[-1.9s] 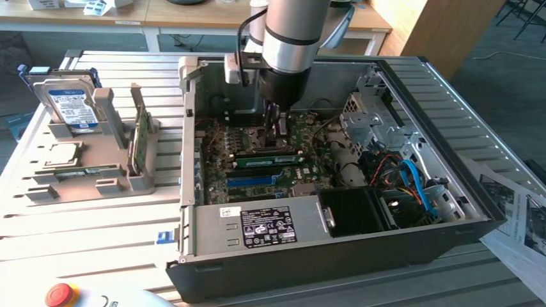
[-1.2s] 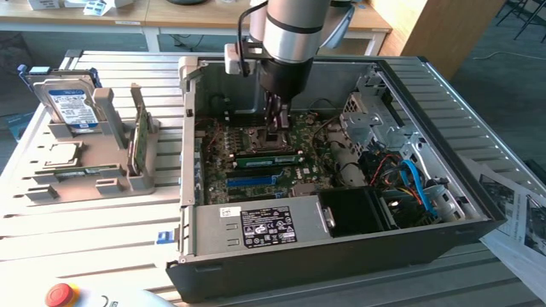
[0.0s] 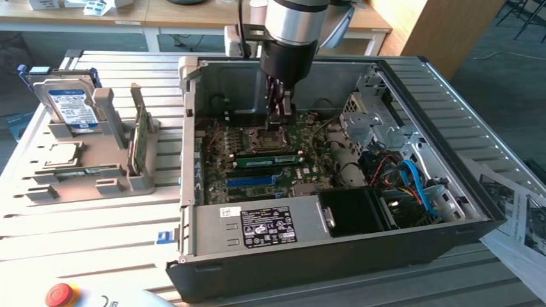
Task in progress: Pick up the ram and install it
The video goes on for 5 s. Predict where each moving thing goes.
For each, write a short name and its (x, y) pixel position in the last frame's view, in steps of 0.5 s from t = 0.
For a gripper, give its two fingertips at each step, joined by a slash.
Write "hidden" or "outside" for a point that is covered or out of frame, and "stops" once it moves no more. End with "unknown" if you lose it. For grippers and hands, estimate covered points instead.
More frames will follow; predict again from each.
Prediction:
gripper: (270, 130)/(270, 130) (271, 126)/(271, 126) (272, 122)/(272, 122) (272, 118)/(272, 118) (273, 113)/(273, 113) (273, 110)/(273, 110) stops

